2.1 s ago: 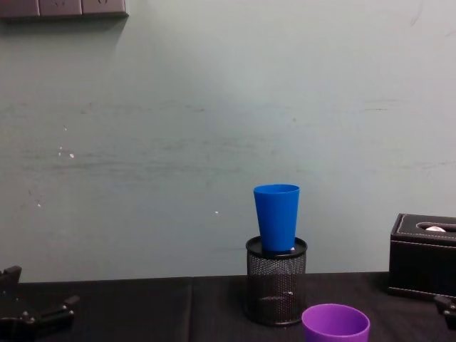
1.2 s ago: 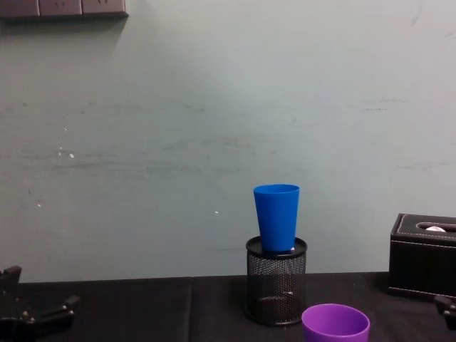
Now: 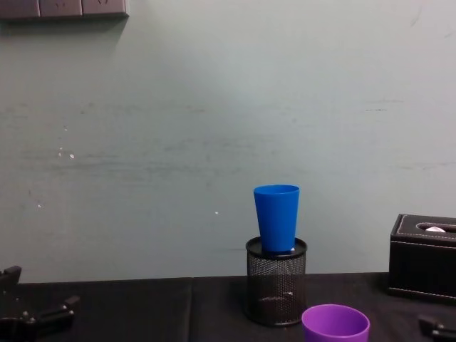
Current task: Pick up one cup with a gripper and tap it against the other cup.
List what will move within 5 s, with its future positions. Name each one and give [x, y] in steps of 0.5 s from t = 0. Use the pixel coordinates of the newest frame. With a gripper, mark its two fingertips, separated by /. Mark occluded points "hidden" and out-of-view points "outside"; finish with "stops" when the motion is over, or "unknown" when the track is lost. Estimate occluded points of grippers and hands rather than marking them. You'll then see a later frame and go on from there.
purple plastic cup: [336, 328] [336, 328] [335, 328] [332, 327] [331, 326] [332, 326] [332, 326] [331, 324] [337, 314] [347, 301] [366, 275]
robot's right gripper: [424, 324]/outside outside/[434, 325] outside/[390, 331] outside/[355, 328] outside/[343, 327] outside/[337, 315] outside/[335, 316] outside/[330, 319] [301, 332]/[335, 309] [314, 296]/[348, 278] [332, 262]/[367, 248]

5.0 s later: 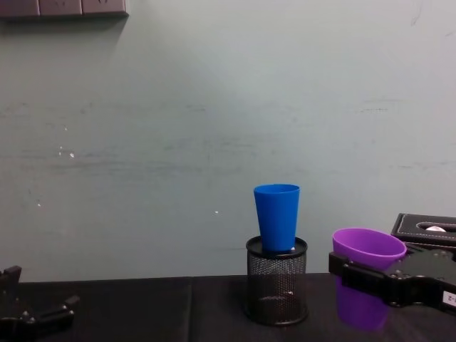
purple plastic cup: [366, 275] [365, 277] [365, 278] [365, 278] [365, 278] [365, 278] [359, 270] [349, 257] [337, 241] [323, 226] [314, 219]
robot's right gripper: [332, 262]/[367, 248] [331, 264]/[366, 250] [331, 265]/[366, 250] [331, 265]/[366, 251] [331, 265]/[366, 251] [331, 265]/[366, 250] [331, 265]/[366, 251] [319, 249]/[354, 236] [306, 227]/[340, 216] [294, 212]/[327, 202] [286, 206]/[317, 197]

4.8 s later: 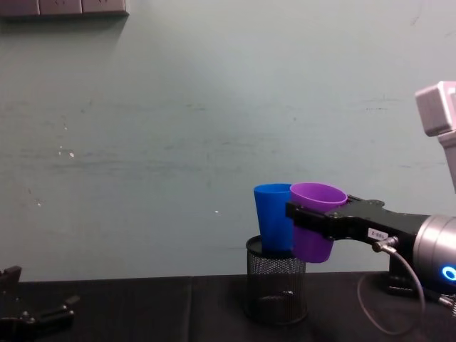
purple plastic cup: [316, 220] [311, 217] [306, 213] [302, 209] [301, 208] [301, 209] [303, 214] [311, 223] [324, 232] [326, 233] [331, 254]
robot's right gripper: [289, 208]/[321, 199] [283, 204]/[313, 195] [279, 200]/[309, 191] [278, 197]/[307, 188] [277, 196]/[306, 187] [277, 197]/[306, 188] [278, 201]/[308, 192] [285, 210]/[316, 200] [298, 220]/[329, 211] [298, 220]/[329, 211] [297, 230]/[329, 219]

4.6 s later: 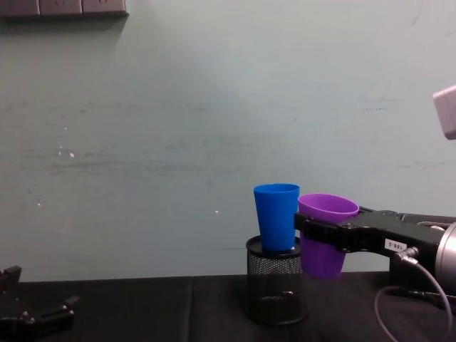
purple plastic cup: [326, 233] [332, 260] [338, 286] [342, 303] [346, 317] [348, 325] stops
robot's right gripper: [298, 220]/[329, 211] [297, 235]/[329, 224] [302, 270]/[335, 256] [317, 303]/[351, 288] [313, 331]/[347, 314] [315, 336]/[349, 318] [309, 339]/[355, 315] [309, 338]/[355, 314] [309, 338]/[355, 314] [309, 338]/[355, 314] [304, 326]/[350, 301]

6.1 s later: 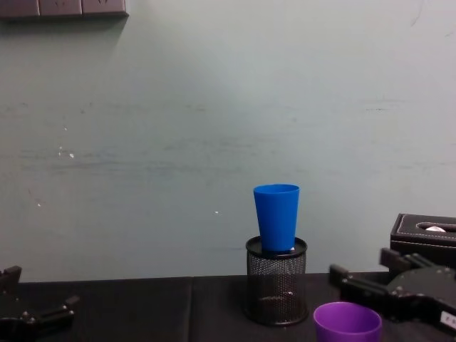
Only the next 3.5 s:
robot's right gripper: [331, 274]/[380, 256] [376, 260]/[431, 250] [392, 288]/[448, 274] [398, 302]/[455, 287] stops

